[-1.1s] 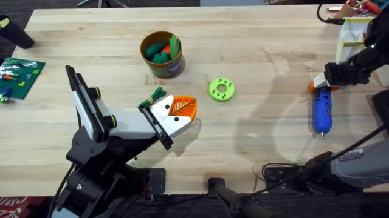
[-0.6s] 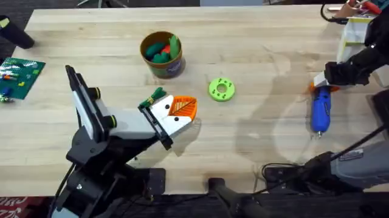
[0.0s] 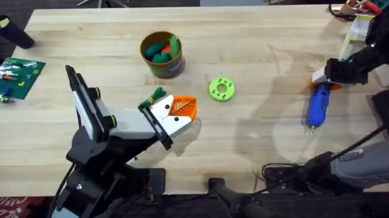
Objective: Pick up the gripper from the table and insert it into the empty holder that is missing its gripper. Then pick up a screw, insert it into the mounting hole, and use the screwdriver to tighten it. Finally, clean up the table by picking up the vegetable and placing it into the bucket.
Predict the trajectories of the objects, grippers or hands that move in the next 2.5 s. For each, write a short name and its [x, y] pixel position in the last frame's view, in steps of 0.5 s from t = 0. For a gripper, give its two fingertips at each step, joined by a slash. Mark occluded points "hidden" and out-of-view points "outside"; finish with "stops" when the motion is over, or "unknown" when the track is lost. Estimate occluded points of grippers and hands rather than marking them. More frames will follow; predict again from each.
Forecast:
right gripper: [311, 86]/[331, 88] [304, 82]/[340, 89] [305, 82]/[338, 94] [304, 87]/[332, 97] stops

